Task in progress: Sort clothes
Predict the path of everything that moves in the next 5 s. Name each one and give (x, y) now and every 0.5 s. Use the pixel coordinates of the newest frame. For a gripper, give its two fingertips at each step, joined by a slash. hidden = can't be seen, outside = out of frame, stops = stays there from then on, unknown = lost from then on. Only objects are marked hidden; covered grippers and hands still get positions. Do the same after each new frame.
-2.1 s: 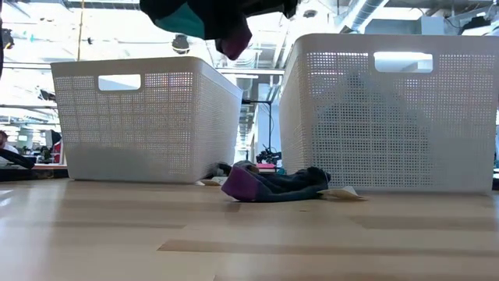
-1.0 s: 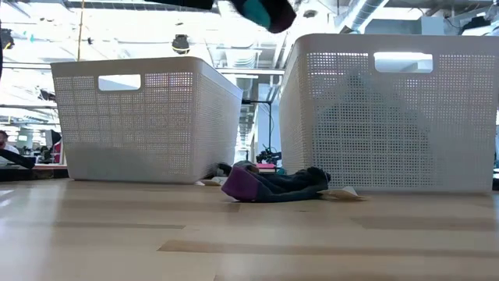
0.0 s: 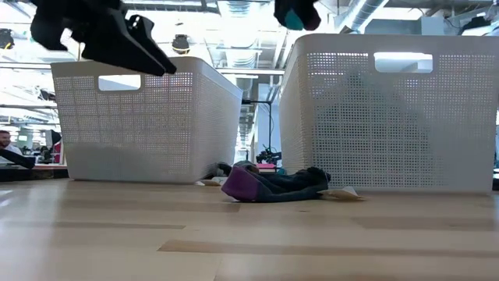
dark sock with purple and teal patches: (275, 185) (275, 185) (275, 185) (275, 185) (275, 185) (275, 185) (275, 185) (275, 185) (276, 185) (283, 184) (273, 145)
left gripper: (162, 75)/(175, 71) (153, 94)/(168, 91) (152, 115)/(156, 111) (146, 126)/(150, 121) (150, 117)/(153, 112) (153, 109)/(156, 104) (161, 107)/(167, 102) (191, 136)/(209, 131) (225, 183)/(241, 174) (242, 192)/(247, 186) (239, 144)/(242, 137)
right gripper: (288, 0)/(285, 0) (300, 59)/(297, 53) (317, 83)/(312, 79) (320, 93)/(313, 89) (320, 85)/(312, 79) (320, 76)/(311, 70) (320, 62)/(311, 56) (322, 31)/(314, 27) (326, 19)/(321, 15) (326, 25)/(321, 21) (307, 25)/(302, 19)

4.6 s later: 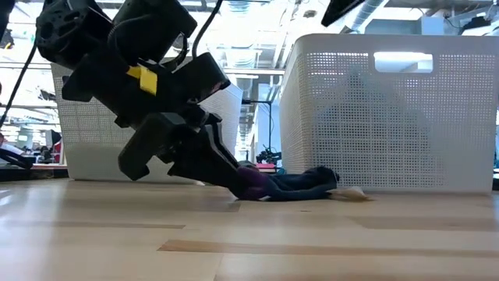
dark sock with purple and teal patches: (284, 184) (270, 135) (256, 86) (248, 51) (245, 41) (242, 39) (254, 34) (272, 24) hidden hidden hidden
left gripper: (245, 194)/(249, 188) (237, 131)/(241, 125) (230, 68)/(233, 61) (229, 21)/(232, 16) (233, 6)/(235, 3) (230, 2)/(233, 0) (220, 18)/(224, 15) (204, 44)/(209, 39) (186, 79)/(194, 72) (168, 115)/(179, 108) (165, 121)/(175, 115)
right gripper: (326, 27)/(321, 23) (303, 24)/(297, 18) (279, 22)/(273, 13) (256, 15)/(249, 5) (245, 17)/(240, 8) (245, 21)/(242, 14) (254, 16)/(252, 10) (270, 8)/(267, 3) (291, 35)/(288, 31) (314, 71)/(310, 67) (324, 81)/(318, 77)

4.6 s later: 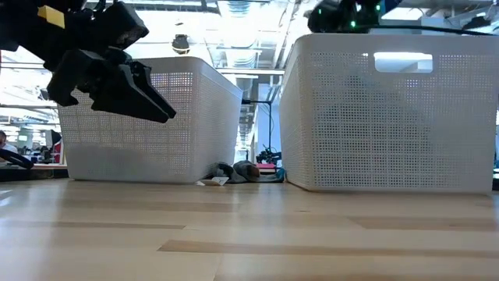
left gripper: (165, 123)/(175, 115) (165, 121)/(175, 114) (165, 119)/(175, 114) (165, 118)/(175, 114) (165, 118)/(175, 114) (175, 108)/(184, 104) (203, 136)/(210, 122) (232, 160)/(235, 144) (234, 165)/(237, 153) (241, 175)/(245, 167) (237, 170)/(240, 165)
right gripper: (319, 78)/(314, 74) (326, 81)/(318, 77) (332, 85)/(323, 80) (335, 82)/(324, 78) (324, 58)/(314, 52) (306, 14)/(297, 8) (309, 20)/(302, 13) (319, 40)/(311, 33) (316, 51)/(308, 45) (307, 37)/(299, 30) outside

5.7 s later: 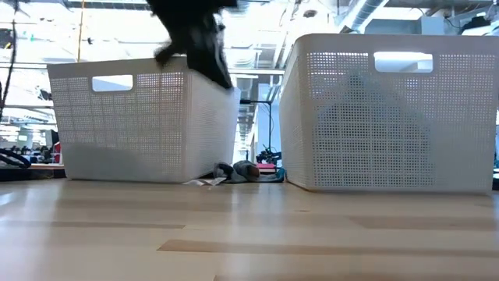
left gripper: (228, 89)/(232, 86) outside outside outside outside outside outside outside (124, 9)/(128, 5) stops
right gripper: outside outside outside outside (227, 97)/(221, 91) (236, 126)/(228, 121) (243, 154)/(234, 151) (243, 164)/(235, 162) (242, 161)/(234, 158) (240, 152)/(233, 150) (236, 147)/(231, 146)

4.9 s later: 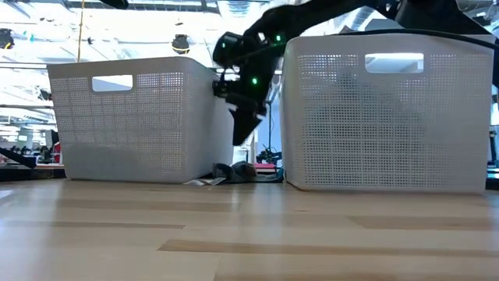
white perforated plastic basket: (386, 113) (378, 114) (370, 114) (367, 114) (373, 113) (383, 113) (391, 113) (395, 113) stops
left gripper: (124, 9)/(128, 5) (126, 6)/(129, 3) (127, 3)/(131, 1) (127, 4)/(131, 1) (128, 2)/(132, 0) (145, 27)/(154, 23) (165, 53)/(179, 46) (200, 86)/(210, 71) (219, 126)/(227, 112) (229, 163)/(235, 153) (226, 182)/(232, 176)
right gripper: (238, 146)/(233, 144) (228, 153)/(221, 151) (218, 159)/(208, 157) (240, 159)/(233, 158) (244, 160)/(239, 158) (255, 143)/(250, 142) (266, 113)/(260, 113) (277, 32)/(267, 27) outside outside outside

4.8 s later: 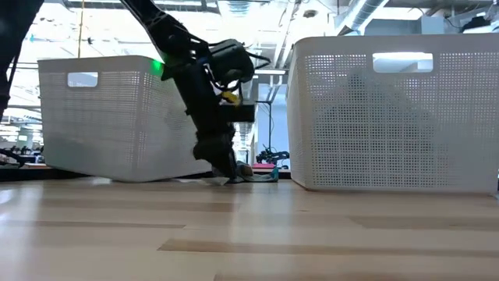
gray sock with blue patches: (232, 173) (221, 176) (209, 180) (198, 183) (186, 185) (177, 187) (177, 187) (173, 186) stops
gray sock with blue patches: (258, 176) (262, 177) (266, 178) (271, 179) (271, 179) (271, 179) (263, 180) (249, 147) (235, 101) (222, 60) (209, 19)
left gripper: (232, 180)/(238, 173) (218, 185)/(224, 180) (204, 190)/(210, 186) (189, 195)/(196, 193) (228, 170)/(234, 167) (259, 159)/(264, 156) (250, 182)/(257, 179) (237, 122)/(242, 119) outside outside outside

